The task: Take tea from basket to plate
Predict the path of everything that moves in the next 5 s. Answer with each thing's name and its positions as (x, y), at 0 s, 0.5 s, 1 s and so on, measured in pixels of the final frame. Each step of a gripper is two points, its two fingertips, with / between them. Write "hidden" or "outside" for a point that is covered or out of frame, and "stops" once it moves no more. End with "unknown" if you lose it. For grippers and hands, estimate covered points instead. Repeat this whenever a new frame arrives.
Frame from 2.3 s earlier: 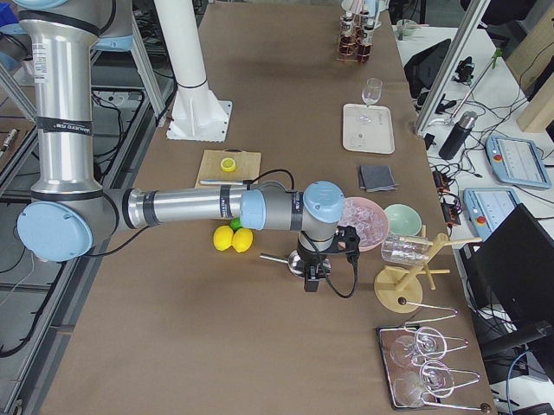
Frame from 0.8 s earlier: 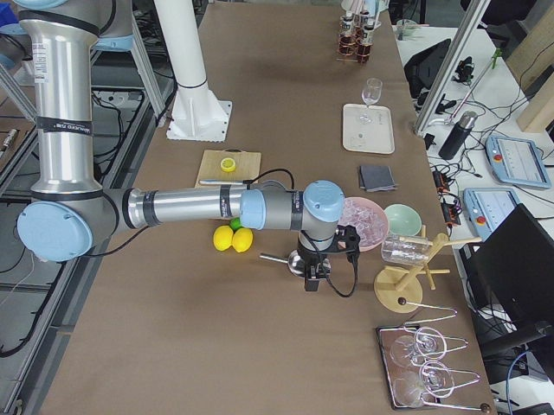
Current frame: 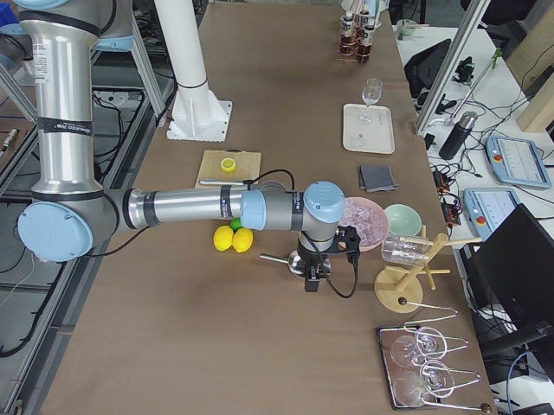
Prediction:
tea bottle with white cap: (364, 42) (364, 42) (364, 42) (364, 42) (363, 41) (361, 41) (354, 44) (347, 48) (334, 62) (319, 80) (309, 92)
copper wire basket: (354, 40) (354, 40) (354, 40) (353, 39) (352, 38) (350, 38) (343, 41) (337, 43) (323, 57) (308, 73) (297, 85)
tea bottle with white cap: (345, 35) (345, 35) (345, 35) (345, 33) (344, 32) (342, 32) (335, 35) (329, 37) (315, 51) (300, 67) (289, 78)
tea bottle with white cap: (362, 29) (362, 29) (362, 29) (362, 29) (361, 28) (360, 27) (354, 29) (348, 32) (335, 44) (321, 59) (310, 69)
robot's left gripper: outside outside outside outside outside outside outside outside (333, 12)/(328, 12) (316, 28)/(311, 28) (299, 42)/(294, 41)

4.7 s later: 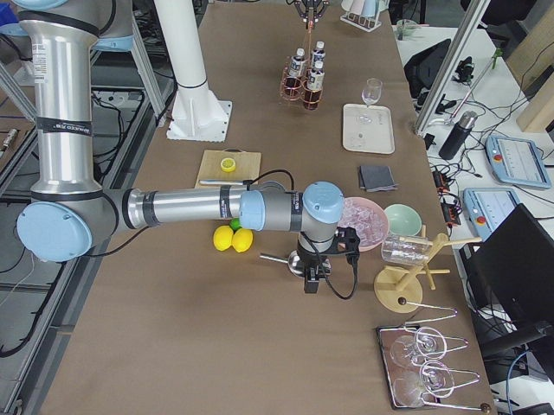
tea bottle with white cap: (313, 86) (306, 95) (298, 103) (293, 108) (293, 109) (292, 110) hidden (292, 110) stops
copper wire basket: (302, 80) (294, 88) (286, 96) (280, 101) stops
tea bottle with white cap: (294, 73) (286, 81) (278, 89) (273, 95) (272, 96) (272, 97) (272, 97) hidden hidden (272, 97) (272, 97)
tea bottle with white cap: (315, 65) (307, 72) (299, 79) (293, 84) (293, 85) (293, 86) hidden hidden hidden hidden hidden
robot's left gripper: (310, 33)/(305, 33) (295, 45)/(289, 45) (287, 51)/(282, 51) (288, 54)/(282, 54) (289, 55)/(284, 55) (289, 59)/(283, 59) stops
robot's right gripper: (306, 258)/(308, 288) (306, 258)/(308, 288) (308, 256)/(314, 284) (314, 254)/(324, 280) (345, 194)/(355, 216) (349, 135)/(364, 154) (330, 105)/(345, 121) (308, 88)/(323, 102) (299, 81)/(313, 93) (294, 83)/(307, 94) (291, 86)/(303, 97)

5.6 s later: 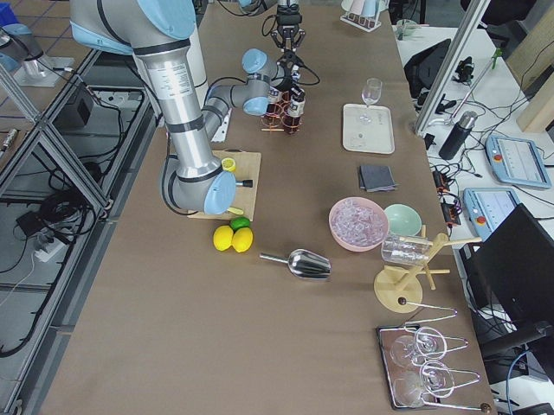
tea bottle with white cap: (294, 112) (297, 104) (299, 96) (318, 90) (337, 88) (351, 100) (366, 112) (373, 118) (373, 120) stops
copper wire basket: (281, 103) (282, 103) (282, 103) (282, 103) (281, 103) (281, 103) (281, 103) (287, 100) (298, 95) (309, 90) (320, 70)
tea bottle with white cap: (273, 97) (273, 97) (274, 97) (273, 97) (273, 97) (273, 97) (273, 97) (279, 94) (291, 89) (303, 84) (314, 66)
tea bottle with white cap: hidden hidden (293, 86) (293, 86) (293, 86) (293, 86) (293, 86) (299, 83) (309, 78) (320, 72) (332, 57)
robot's left gripper: (289, 60)/(284, 61) (290, 60)/(285, 60) (291, 60)/(285, 60) (291, 60)/(285, 60) (291, 60)/(286, 60) (291, 60)/(286, 60) (291, 60)/(286, 61) (292, 61)/(286, 61) (298, 56)/(293, 56) (312, 44)/(306, 45) (330, 29)/(325, 30)
robot's right gripper: (298, 91)/(303, 95) (301, 86)/(306, 91) (304, 75)/(309, 80) (317, 55)/(322, 60) (352, 64)/(358, 68) (380, 79)/(386, 84) (377, 90)/(382, 95) (381, 95)/(387, 100) (380, 100)/(385, 104) (379, 101)/(384, 105) (375, 96)/(386, 105)

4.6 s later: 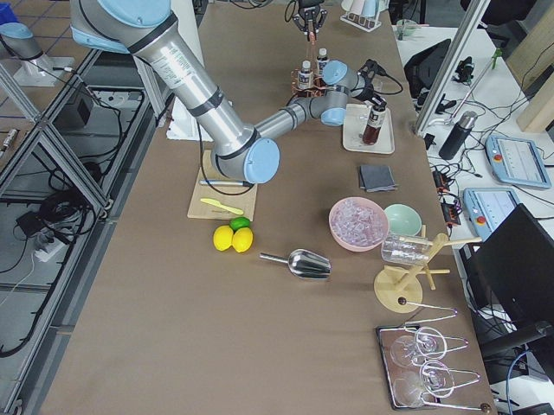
copper wire basket: (310, 90) (322, 67) (336, 52) (351, 41) (367, 30) (364, 32) (361, 39) stops
tea bottle with white cap: (304, 84) (315, 64) hidden hidden hidden (355, 29) (353, 34) stops
tea bottle with white cap: (321, 72) (333, 56) (346, 42) (360, 31) (373, 19) (371, 22) (369, 28) stops
robot's left gripper: (313, 43)/(308, 44) (333, 27)/(328, 28) (354, 5)/(349, 6) outside outside outside outside (373, 2)/(369, 2) (373, 0)/(369, 1) outside/(368, 0) outside
robot's right gripper: (379, 101)/(384, 105) (375, 96)/(387, 105) (377, 81)/(391, 92) (397, 88)/(410, 102) (377, 133)/(384, 147) (342, 194)/(352, 214) (318, 233)/(322, 262) (316, 253)/(320, 282) (313, 259)/(317, 288) (310, 262)/(314, 292) (310, 264)/(314, 293)

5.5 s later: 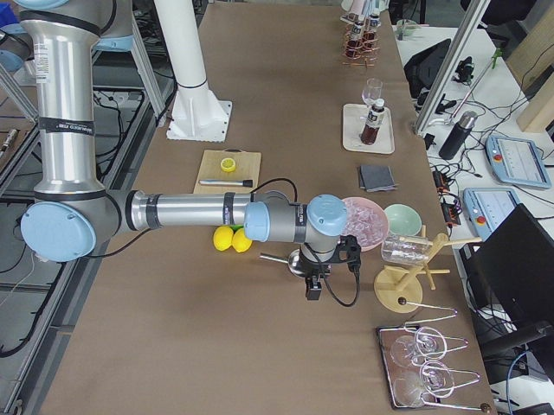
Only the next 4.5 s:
robot's right gripper: (306, 264)/(309, 294) (300, 264)/(302, 294) (299, 265)/(301, 295) stops

